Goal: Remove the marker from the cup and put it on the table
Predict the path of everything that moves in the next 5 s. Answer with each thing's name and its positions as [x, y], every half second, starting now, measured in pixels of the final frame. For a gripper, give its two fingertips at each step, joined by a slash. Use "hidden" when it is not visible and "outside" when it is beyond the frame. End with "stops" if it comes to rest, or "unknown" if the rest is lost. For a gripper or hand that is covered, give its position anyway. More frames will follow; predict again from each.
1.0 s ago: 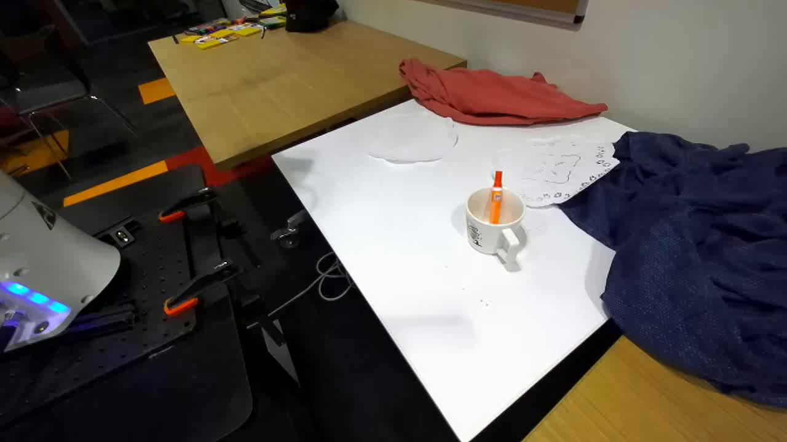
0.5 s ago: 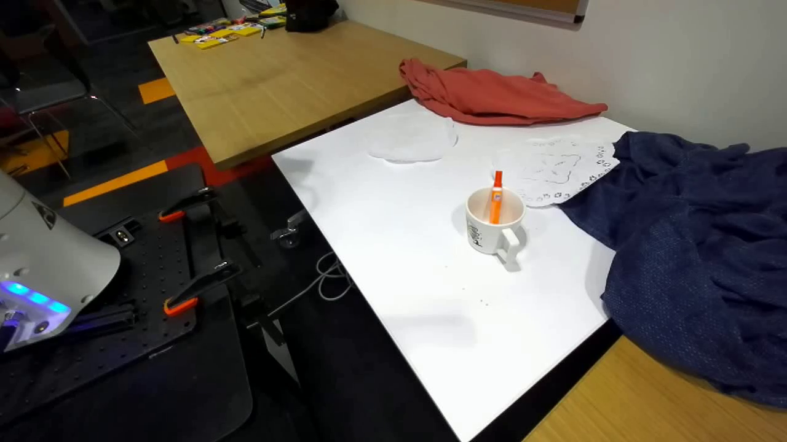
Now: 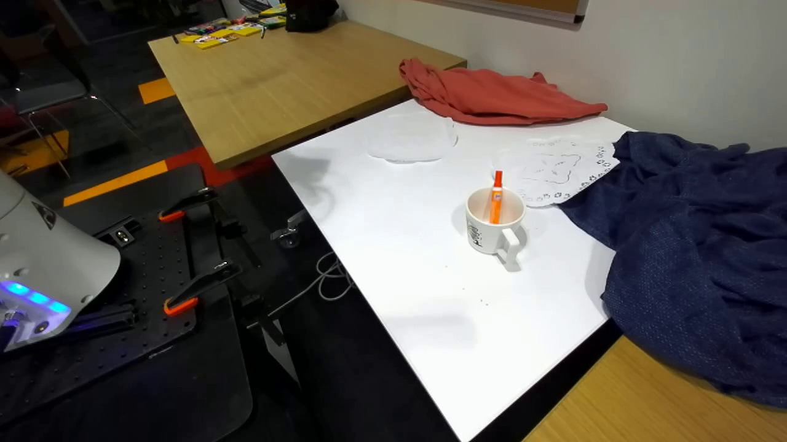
gripper: outside/[196, 2] outside outside/[303, 7] [384, 65]/[347, 64] [385, 68]/[348, 66] [424, 70]/[383, 68] [470, 104]/[418, 102] [482, 122]/[428, 120] [483, 128]/[428, 126] [499, 156]/[443, 154] [514, 176]/[457, 173]

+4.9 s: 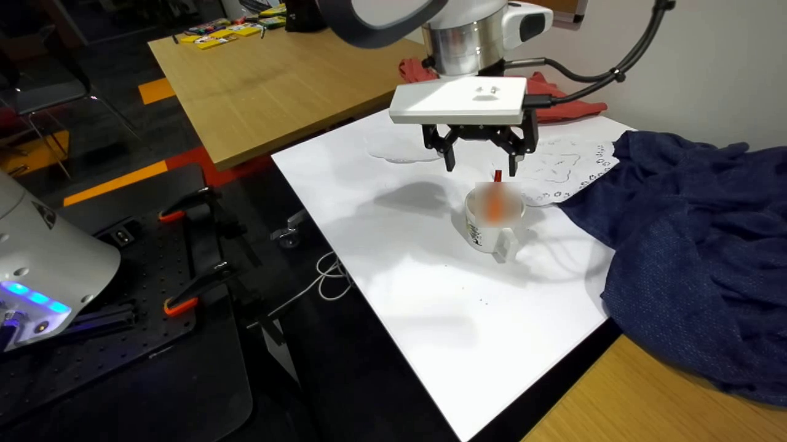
orange marker: [496, 206] [496, 206] [496, 206] [496, 206] [495, 207] [496, 206] [495, 186] [475, 157] [437, 139] [422, 136] [429, 145]
gripper: [511, 171]/[455, 168] [509, 186]/[469, 184] [507, 193]/[478, 191] [505, 201]/[485, 199] [504, 202]/[486, 200] [503, 201]/[493, 200] [507, 179]/[496, 178] [486, 138]/[475, 138] [445, 120]/[435, 120] [423, 119]/[415, 118] [440, 133]/[432, 133]

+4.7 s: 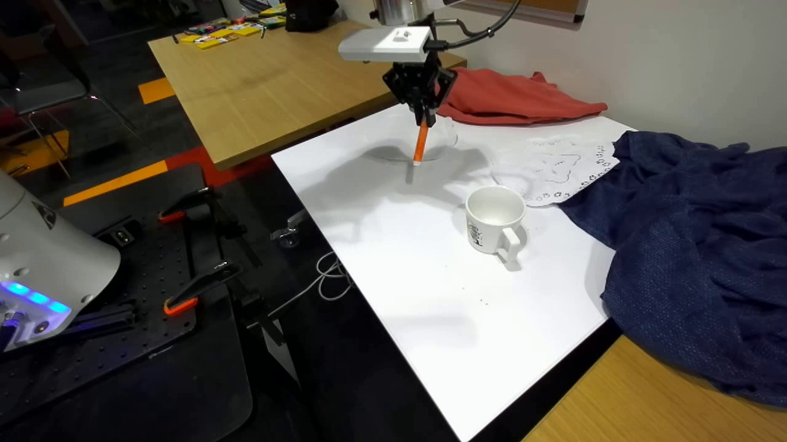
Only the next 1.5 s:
orange marker: [422, 138] [435, 151] [447, 165] [457, 176]
gripper: [431, 124]/[423, 123] [445, 142]/[438, 141] [453, 156]/[444, 155] [465, 154]/[437, 149]

